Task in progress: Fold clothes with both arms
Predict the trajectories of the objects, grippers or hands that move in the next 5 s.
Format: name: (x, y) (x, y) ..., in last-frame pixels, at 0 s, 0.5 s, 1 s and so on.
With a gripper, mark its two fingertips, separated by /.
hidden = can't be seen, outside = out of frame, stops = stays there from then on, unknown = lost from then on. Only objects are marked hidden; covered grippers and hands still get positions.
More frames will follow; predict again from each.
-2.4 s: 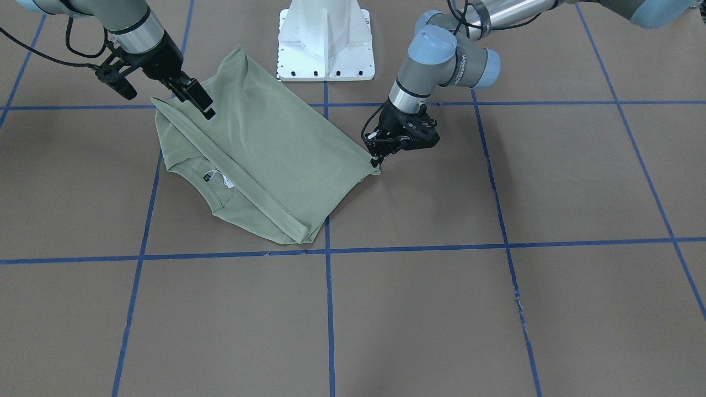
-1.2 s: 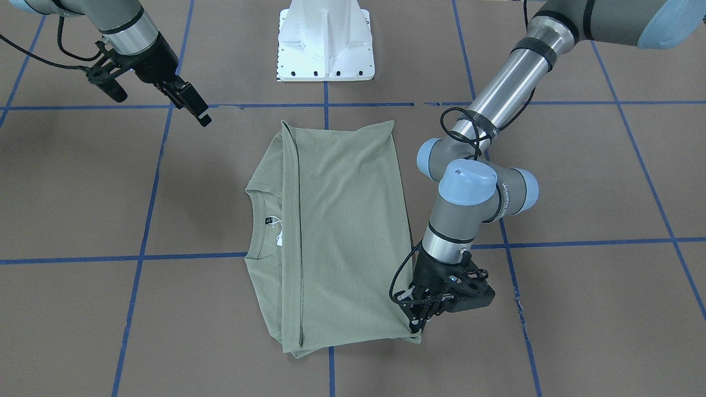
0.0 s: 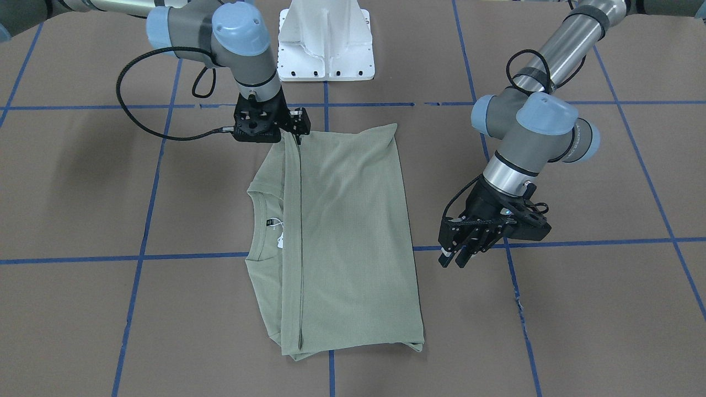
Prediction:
robot's left gripper: (457, 266)/(441, 266) (462, 264)/(447, 264) (462, 264)/(447, 263) (462, 264)/(446, 263) (459, 261)/(444, 260) (461, 249)/(445, 248) (460, 245)/(445, 243) stops
robot's right gripper: (297, 142)/(260, 140) (305, 137)/(269, 140) (296, 139)/(261, 142) (247, 140)/(210, 145) (227, 135)/(189, 141) (280, 156)/(243, 164) (292, 173)/(256, 181) (257, 178)/(220, 186) (216, 173)/(177, 183) (252, 211)/(211, 220) (286, 248)/(245, 256)

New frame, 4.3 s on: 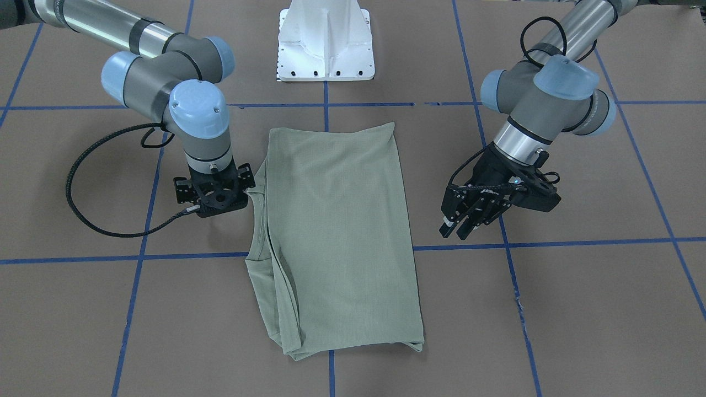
robot's right gripper: (238, 195)/(198, 204) (275, 237)/(234, 246) (287, 259)/(246, 266) (236, 282)/(191, 292) (254, 265)/(209, 265) (284, 202)/(247, 191) (294, 168)/(265, 153) (297, 160)/(270, 144) (298, 157)/(271, 141) (295, 157)/(269, 141) (290, 156)/(276, 147)

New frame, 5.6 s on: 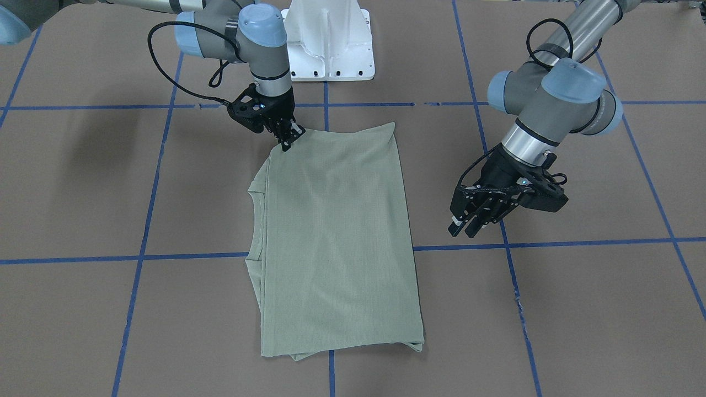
sage green T-shirt: (334, 240) (332, 238) (330, 235) (330, 234) (330, 234) (329, 232) (326, 212) (323, 191) (322, 192) (322, 197) (326, 206)
robot's left gripper: (467, 236)/(451, 234) (465, 215)/(450, 214) (429, 153)/(418, 153) (405, 133)/(394, 134) (389, 124)/(377, 127) (387, 125)/(377, 127) (379, 123)/(378, 123) (366, 78)/(366, 79) (360, 50)/(360, 50) (374, 117)/(373, 117) (389, 187)/(389, 187)
robot's right gripper: (287, 149)/(285, 148) (278, 138)/(276, 136) (276, 135)/(274, 134) (276, 135)/(274, 133) (276, 134)/(274, 133) (275, 133)/(274, 132) (276, 133)/(274, 132) (271, 110)/(269, 109) (259, 86)/(258, 85) (265, 144)/(263, 143) (275, 204)/(273, 202)

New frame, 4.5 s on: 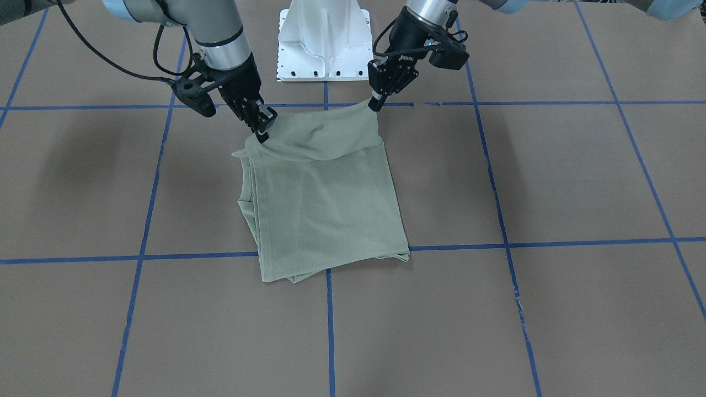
sage green T-shirt: (322, 196) (326, 205) (330, 214) (332, 219) (333, 222) stops
robot's left gripper: (372, 111)/(372, 111) (388, 182)/(387, 182) (403, 211)/(403, 211) (412, 230)/(411, 231) (452, 276)/(443, 277) (460, 273)/(447, 274) (476, 256)/(463, 256) (486, 250)/(473, 249) (487, 248)/(473, 248) (485, 246)/(472, 246) (495, 247)/(481, 246)
robot's right gripper: (264, 140)/(262, 139) (274, 200)/(272, 199) (283, 230)/(281, 228) (282, 243)/(279, 241) (257, 285)/(232, 272) (264, 283)/(225, 267) (298, 250)/(271, 239) (310, 221)/(310, 221) (303, 247)/(303, 247) (275, 304)/(275, 304) (207, 315)/(207, 315)

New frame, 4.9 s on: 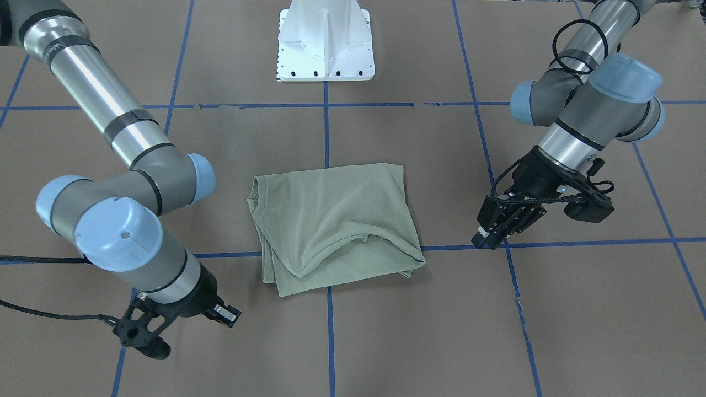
robot's left gripper: (490, 247)/(476, 246) (542, 254)/(526, 251) (639, 251)/(619, 246) outside outside outside outside outside outside outside outside
robot's right gripper: (227, 320)/(227, 320) (109, 291)/(109, 291) outside outside outside outside outside outside outside stops

